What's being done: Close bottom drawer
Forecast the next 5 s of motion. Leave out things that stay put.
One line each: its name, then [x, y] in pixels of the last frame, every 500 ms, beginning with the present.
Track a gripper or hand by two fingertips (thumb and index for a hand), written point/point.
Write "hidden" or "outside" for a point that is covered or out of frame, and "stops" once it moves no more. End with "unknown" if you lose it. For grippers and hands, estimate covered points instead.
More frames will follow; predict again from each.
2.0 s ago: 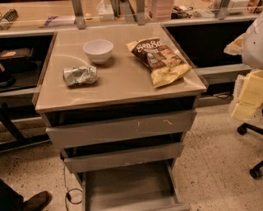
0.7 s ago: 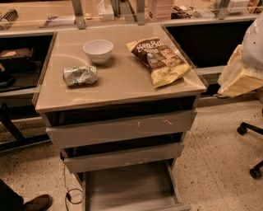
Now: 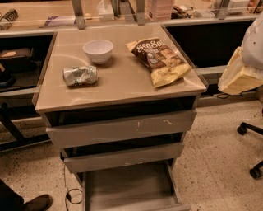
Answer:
robot gripper: [220, 90]/[219, 85] [223, 106]/[221, 100] [222, 126]/[220, 121] [219, 149]/[218, 144] [216, 171]/[215, 167] [207, 191]/[206, 188] [198, 209]/[197, 209] [197, 209]/[195, 209] [194, 209]/[193, 209] outside outside
human hand: outside [4, 163]/[0, 162] outside outside outside outside outside outside [2, 151]/[0, 156] [7, 149]/[1, 154] outside

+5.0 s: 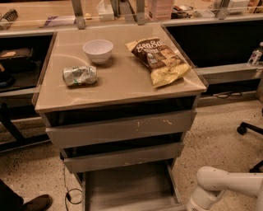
grey drawer: [131, 190] [131, 190] [131, 190] [131, 190] [131, 190] [131, 190] [131, 190] [131, 190] [130, 187] [129, 185] [129, 185]
robot gripper: outside outside outside outside [173, 209]/[172, 209] [173, 209]/[171, 209] [173, 209]/[171, 209] [173, 209]/[171, 209] [172, 209]/[171, 204] [171, 209]/[170, 199] [171, 209]/[170, 203]

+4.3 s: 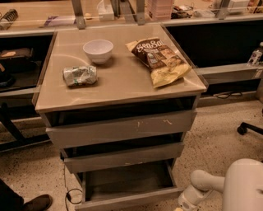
grey drawer: [129, 185] [129, 185] [129, 185] [129, 185] [129, 185] [128, 184] [128, 182] [127, 182] [127, 181] [127, 180] [126, 178]
robot gripper: [171, 209]/[171, 198] [171, 209]/[170, 202] [170, 209]/[169, 206] [168, 209]/[166, 207] [160, 205]/[159, 201] [158, 201]/[157, 198] [157, 199]/[155, 196] [157, 199]/[155, 196] [155, 203]/[156, 192] [154, 207]/[158, 187] [154, 207]/[160, 184]

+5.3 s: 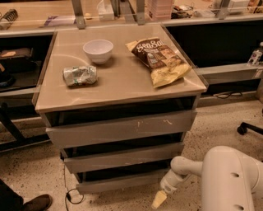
robot gripper: [154, 208]/[161, 182] [154, 203]/[158, 186] [155, 199]/[155, 190] [154, 194]/[153, 192] [154, 192]/[152, 190] [154, 192]/[152, 190] [152, 197]/[156, 183] [150, 202]/[159, 175] [150, 201]/[157, 178] [152, 195]/[153, 187] [154, 193]/[152, 190]

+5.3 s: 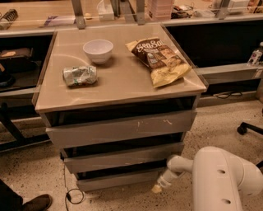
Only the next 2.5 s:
robot gripper: [154, 192]/[153, 189] [153, 190]/[151, 188] [152, 188]/[150, 185] [151, 185]/[149, 183] [151, 185]/[150, 183] [148, 193]/[154, 174]

